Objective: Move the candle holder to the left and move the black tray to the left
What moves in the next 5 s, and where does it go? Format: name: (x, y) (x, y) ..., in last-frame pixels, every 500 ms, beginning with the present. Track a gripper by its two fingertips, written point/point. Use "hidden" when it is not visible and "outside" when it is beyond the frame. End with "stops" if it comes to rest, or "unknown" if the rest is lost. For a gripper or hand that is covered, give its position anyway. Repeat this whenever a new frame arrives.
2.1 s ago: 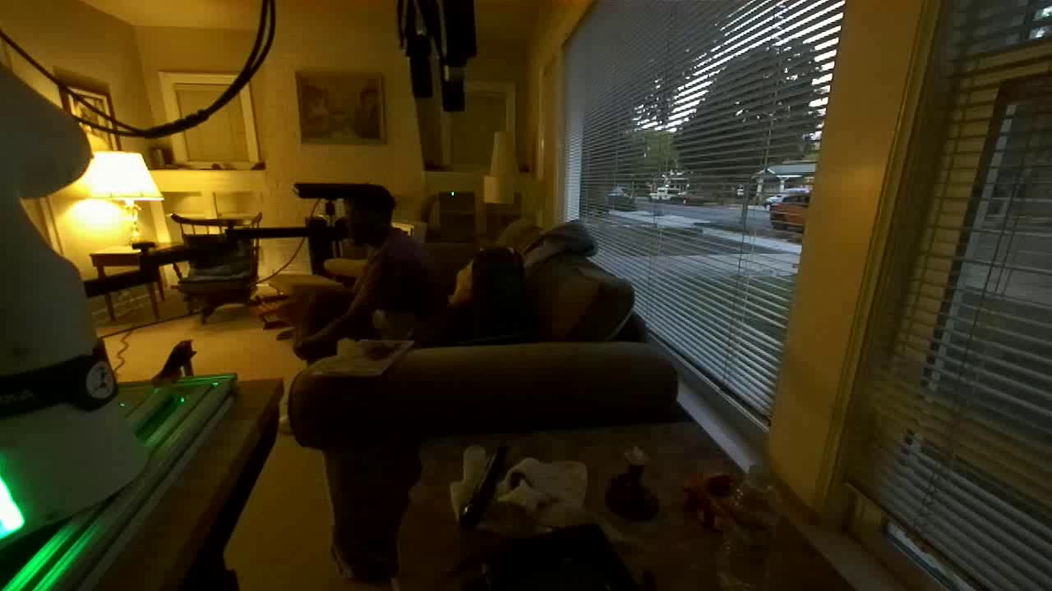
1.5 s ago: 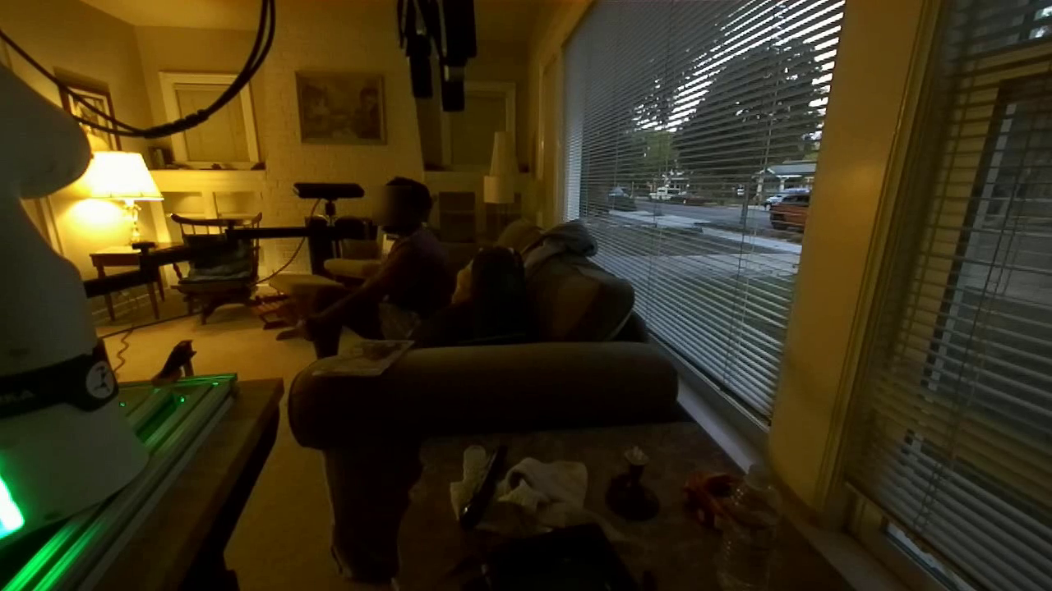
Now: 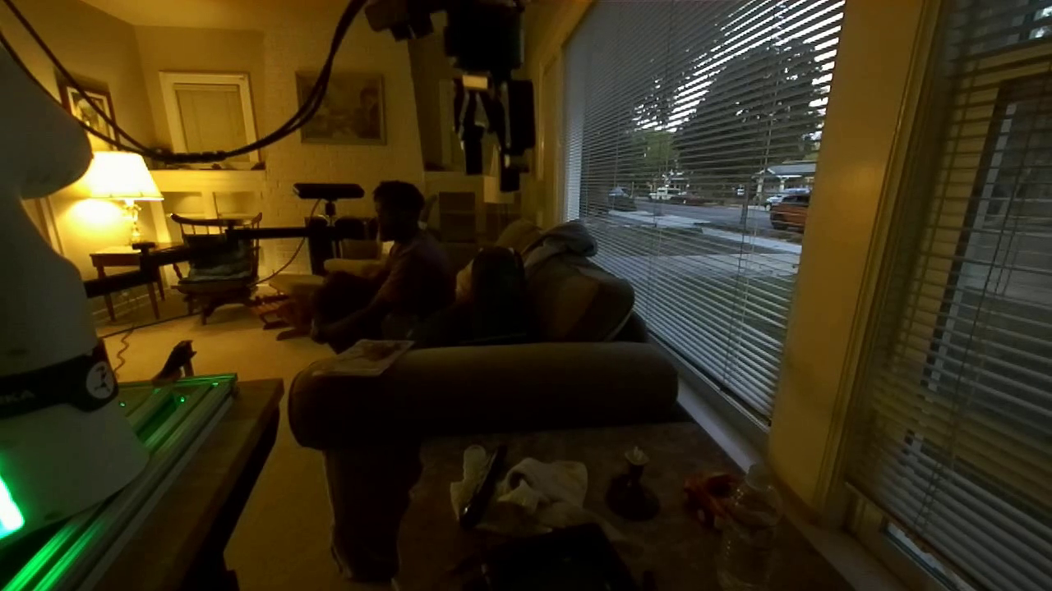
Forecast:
gripper: (510, 188)/(477, 174) (561, 262)/(524, 247) (570, 285)/(534, 268) (579, 294)/(544, 276) (595, 320)/(565, 300) (618, 356)/(593, 332) (626, 390)/(602, 364) (629, 414)/(603, 387) (620, 406)/(602, 378) (604, 414)/(596, 385) (606, 421)/(599, 392)

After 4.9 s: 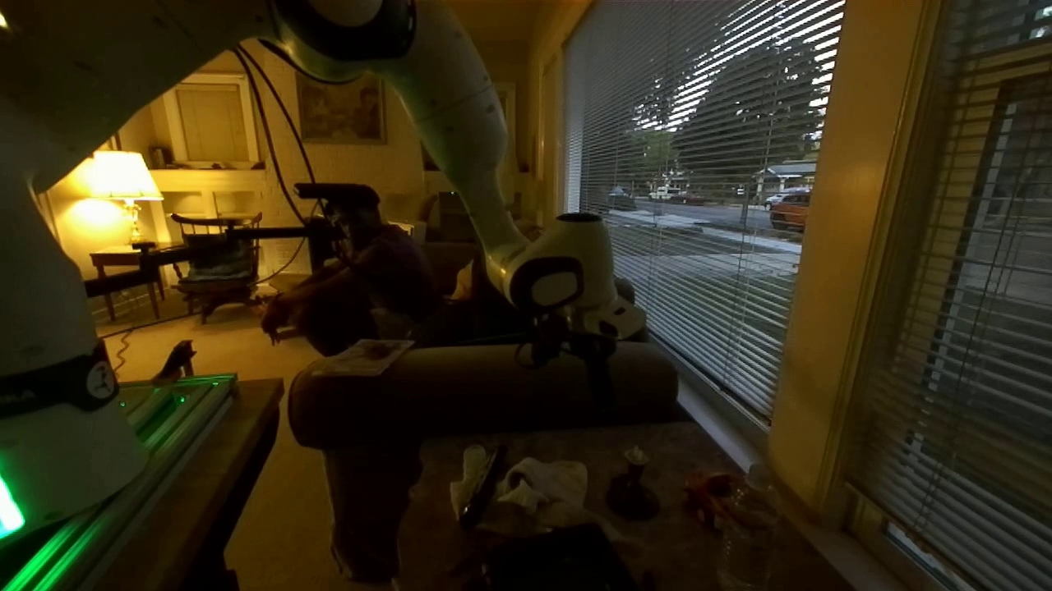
gripper: (606, 418)/(599, 389) (602, 430)/(596, 401) (609, 442)/(606, 414) (610, 458)/(609, 429) (609, 469)/(610, 438) (611, 475)/(612, 443) (610, 480)/(610, 449) (612, 484)/(612, 458) (617, 481)/(616, 458) stops

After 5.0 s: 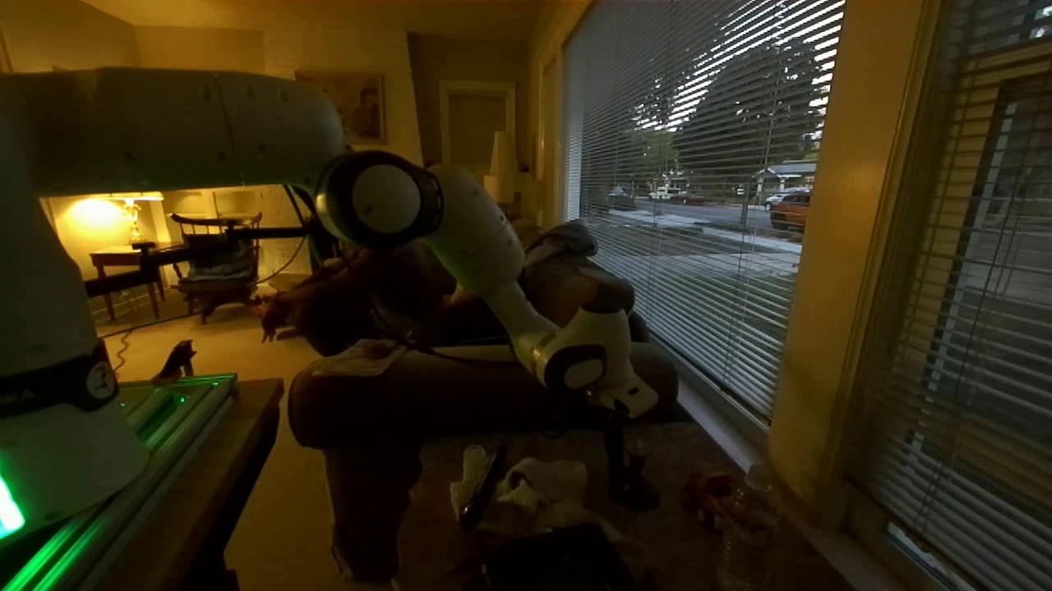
gripper: (618, 473)/(617, 465) (612, 474)/(611, 466) (608, 466)/(608, 461) (597, 426)/(597, 421) (568, 393)/(567, 389) (543, 392)/(543, 388) (534, 446)/(536, 441) (534, 496)/(537, 490) (543, 554)/(547, 547) (549, 589)/(552, 581) (564, 588)/(567, 579)

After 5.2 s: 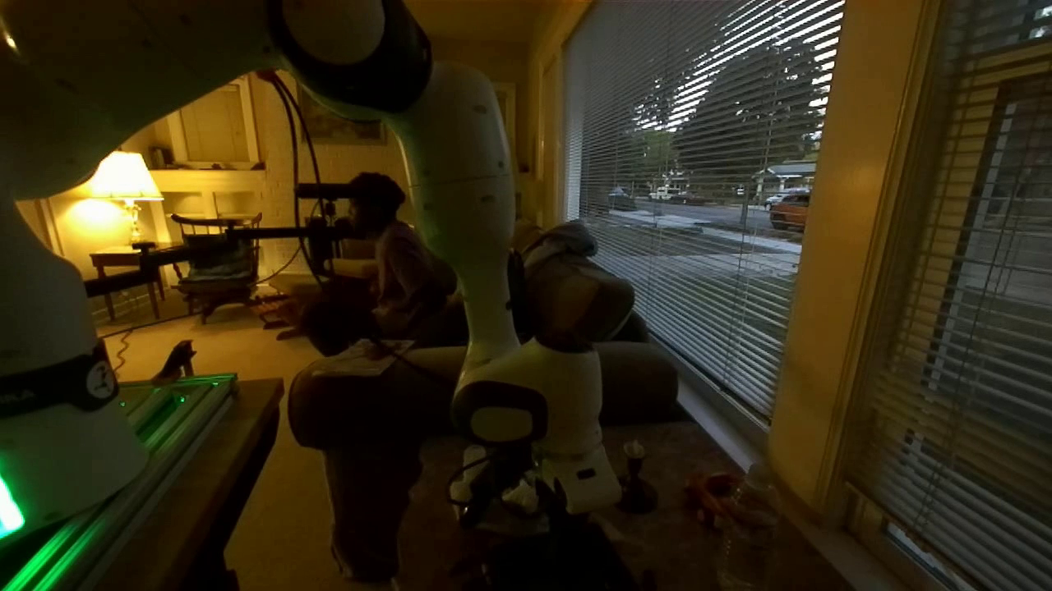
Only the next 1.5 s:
gripper: (567, 579)/(571, 570) (567, 568)/(578, 536) (568, 501)/(570, 458) (574, 433)/(560, 400)

